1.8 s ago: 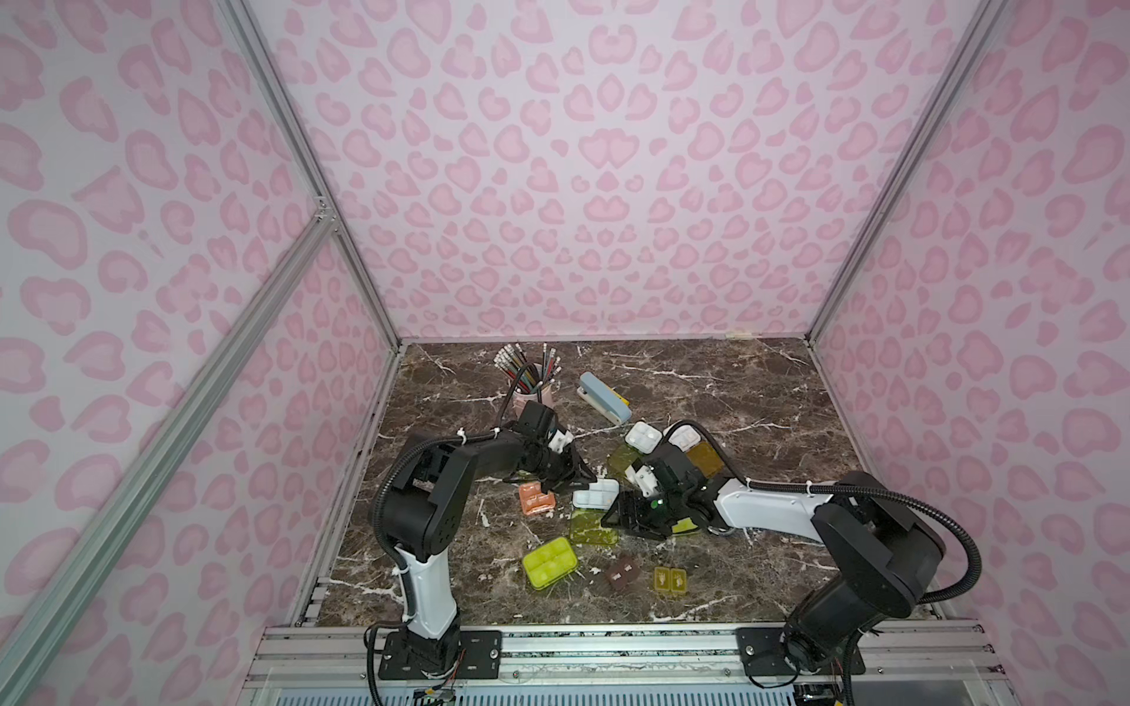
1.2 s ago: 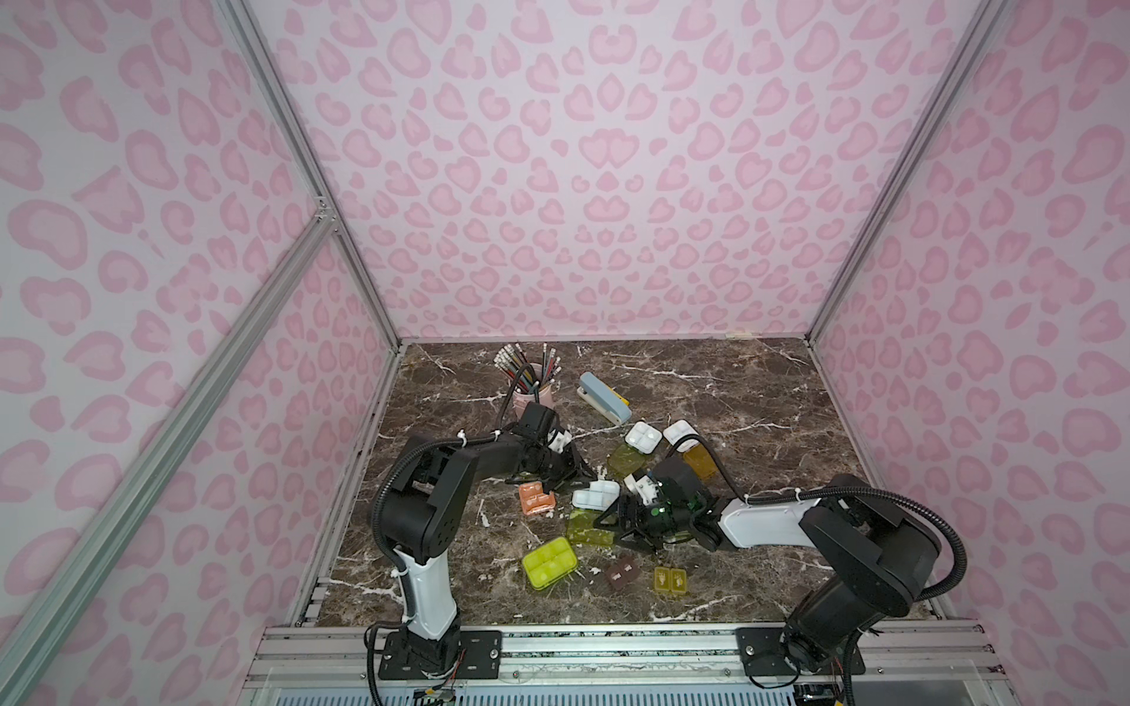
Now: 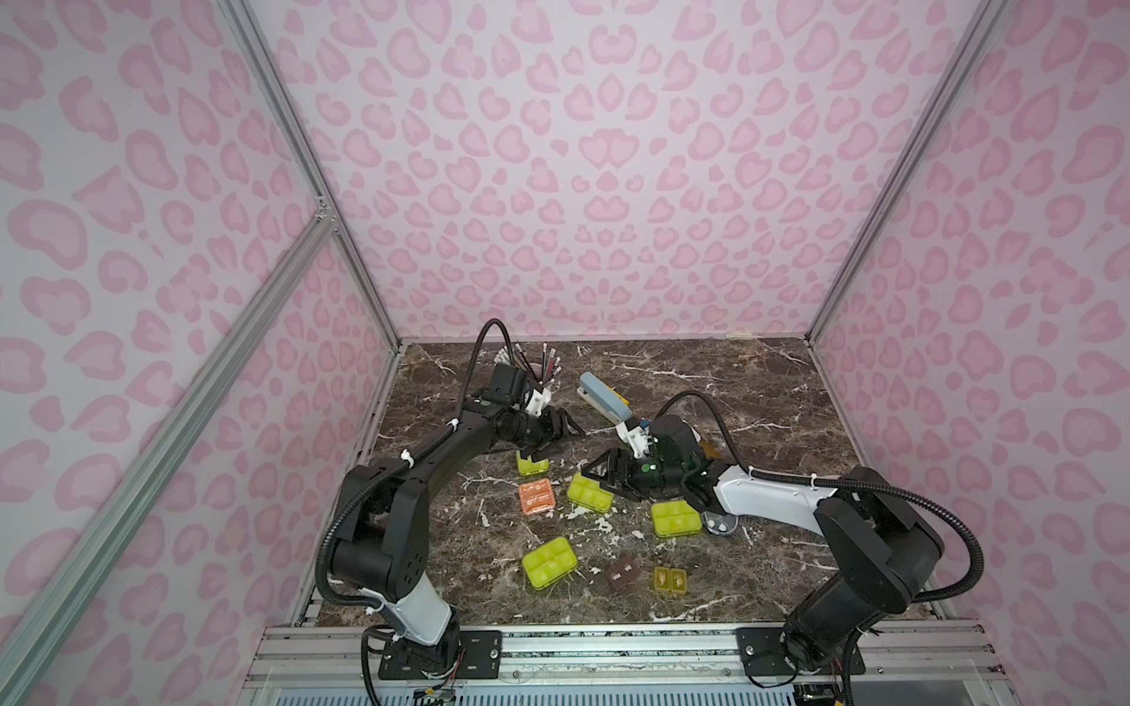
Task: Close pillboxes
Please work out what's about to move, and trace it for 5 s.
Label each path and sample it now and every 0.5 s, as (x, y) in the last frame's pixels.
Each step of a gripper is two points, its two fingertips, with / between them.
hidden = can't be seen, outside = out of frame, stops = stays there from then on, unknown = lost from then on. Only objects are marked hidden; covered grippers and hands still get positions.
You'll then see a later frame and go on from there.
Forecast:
robot's left gripper: (564, 449)/(584, 435) (550, 445)/(573, 436) (554, 468)/(582, 465) (561, 476)/(588, 472) (563, 481)/(588, 477) (564, 486)/(587, 482) (571, 490)/(591, 485) stops
robot's right gripper: (582, 471)/(599, 483) (590, 455)/(611, 457) (614, 485)/(637, 487) (608, 501)/(628, 508) (601, 500)/(620, 508) (598, 498)/(616, 506) stops

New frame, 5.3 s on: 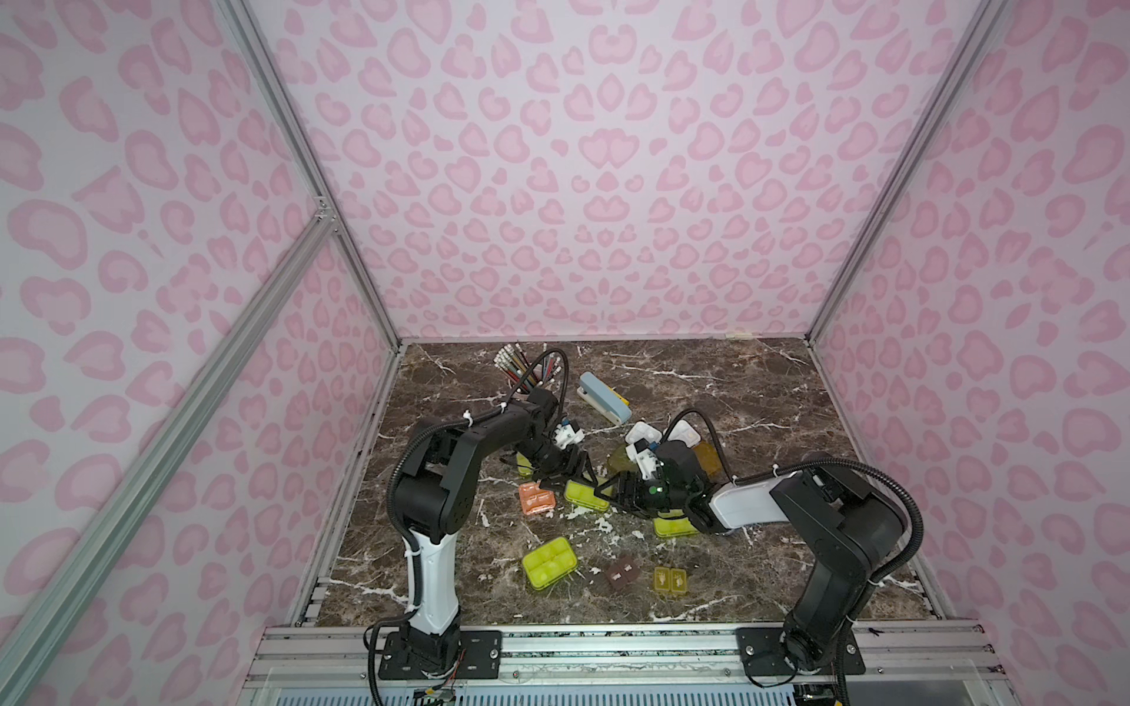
robot's left gripper: (572, 491)/(595, 485) (562, 486)/(591, 482) (542, 456)/(573, 454) (560, 446)/(587, 448) (595, 458)/(622, 454) (598, 467)/(625, 459) stops
robot's right gripper: (595, 492)/(610, 502) (597, 493)/(613, 502) (598, 481)/(615, 489) (639, 431)/(660, 438) (662, 419)/(681, 428) (655, 414)/(669, 418) (647, 422)/(659, 425) (641, 428)/(653, 430) (634, 438)/(645, 441) (638, 431)/(651, 433) (643, 441)/(654, 442)

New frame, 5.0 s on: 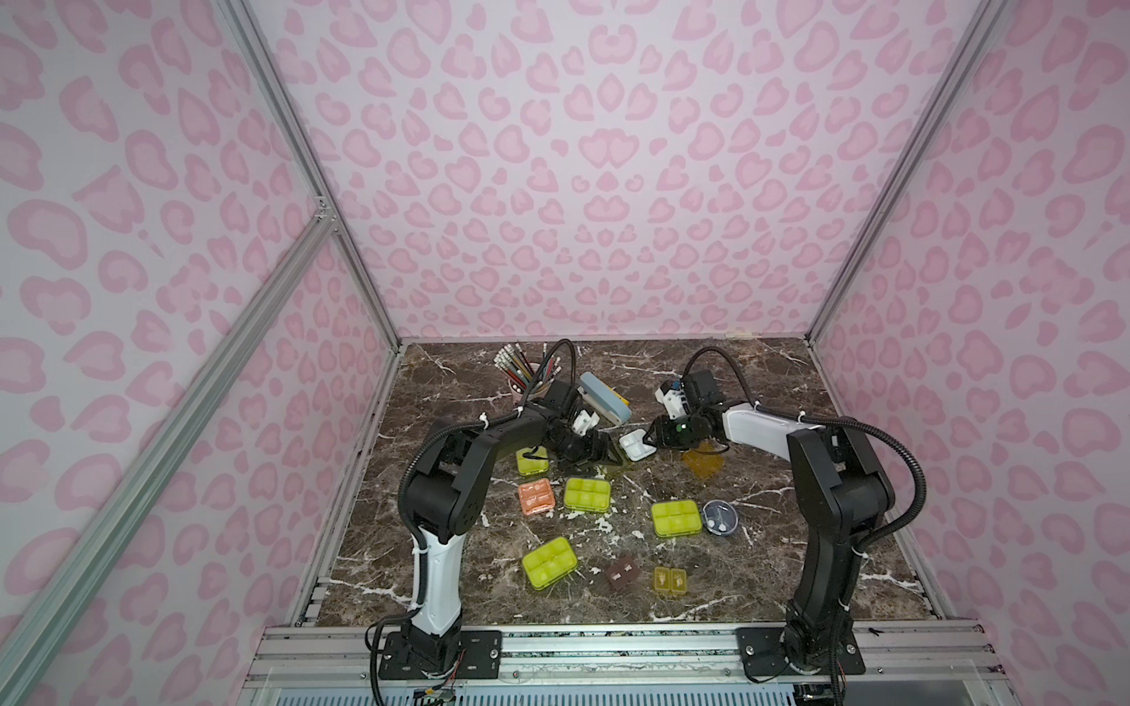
robot's left gripper: (597, 473)/(622, 464) (598, 473)/(623, 463) (600, 472)/(626, 461) (603, 466)/(628, 456) (611, 454)/(636, 445) (613, 456)/(637, 446) (612, 456)/(637, 446) (596, 427)/(619, 417) (597, 445)/(618, 435) (596, 452)/(617, 442) (597, 457)/(616, 448)

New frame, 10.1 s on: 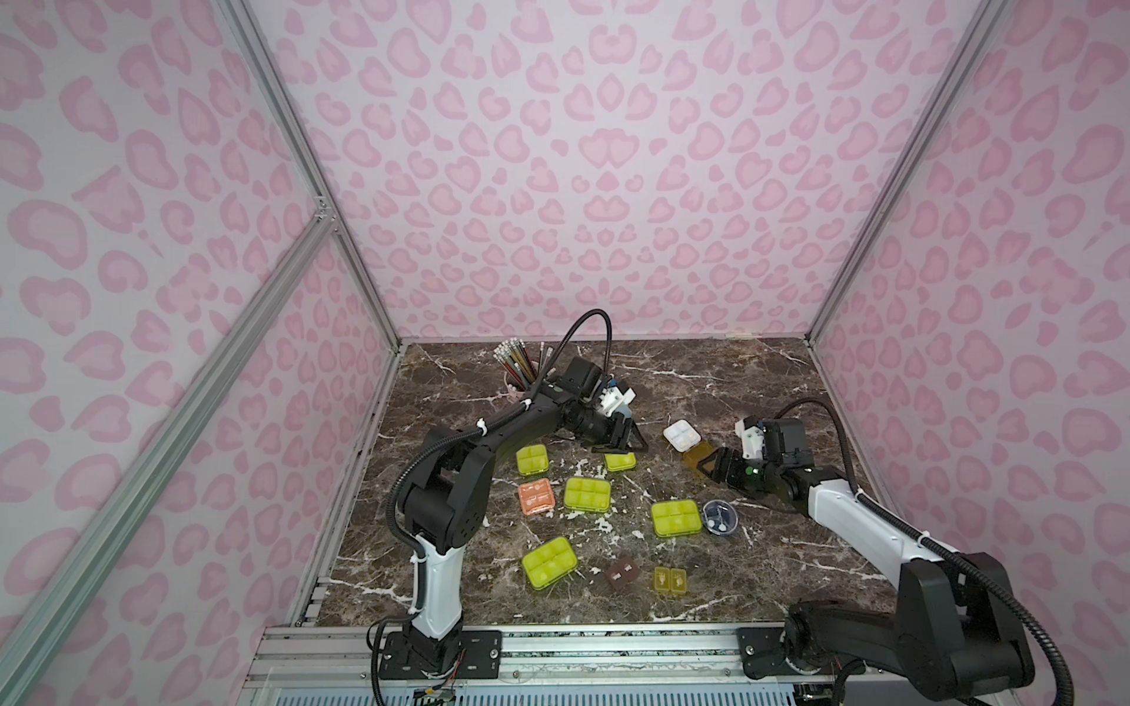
robot's left gripper: (629, 450)/(647, 449) (649, 429)/(670, 425) (663, 413)/(685, 407) (666, 424)/(689, 418) (676, 435)/(698, 430) (676, 443)/(698, 437) (663, 440)/(692, 426) (658, 438)/(688, 422) (669, 437)/(696, 425) (675, 442)/(697, 433) (675, 449)/(693, 442)
robot's right gripper: (698, 465)/(719, 476) (708, 461)/(727, 475) (711, 460)/(726, 476) (706, 453)/(719, 470) (706, 448)/(718, 465) (702, 438)/(714, 454) (694, 429)/(707, 443) (686, 430)/(698, 445) (696, 426)/(709, 440) (700, 447)/(710, 459) (693, 447)/(700, 457)

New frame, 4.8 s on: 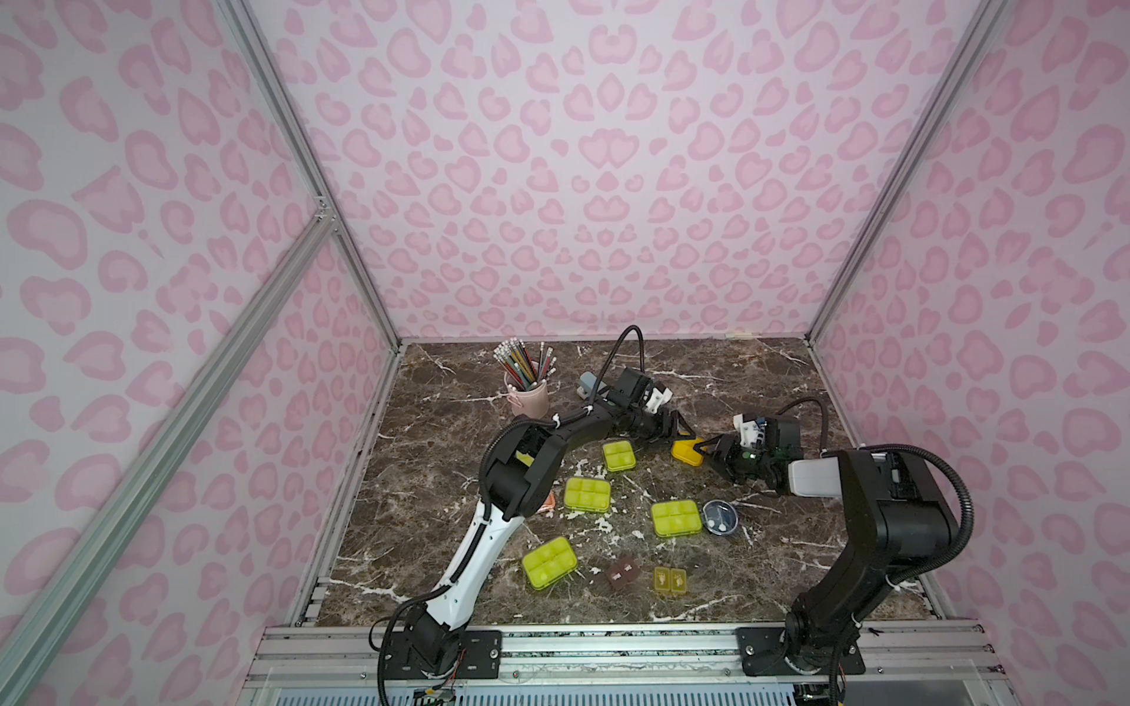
robot's left gripper: (675, 447)/(694, 439) (676, 451)/(690, 445) (676, 452)/(685, 448) (679, 451)/(686, 448) (662, 460)/(676, 452) (653, 463)/(674, 455) (620, 449)/(653, 452) (601, 431)/(637, 443) (559, 424)/(599, 441) (521, 436)/(564, 448) (494, 442)/(538, 450)
robot's right gripper: (694, 447)/(703, 458) (692, 447)/(699, 457) (691, 447)/(699, 457) (691, 447)/(699, 457) (692, 447)/(701, 460) (694, 448)/(703, 461) (698, 443)/(709, 456) (707, 425)/(723, 436) (715, 419)/(735, 428) (714, 410)/(747, 420) (710, 412)/(745, 419)

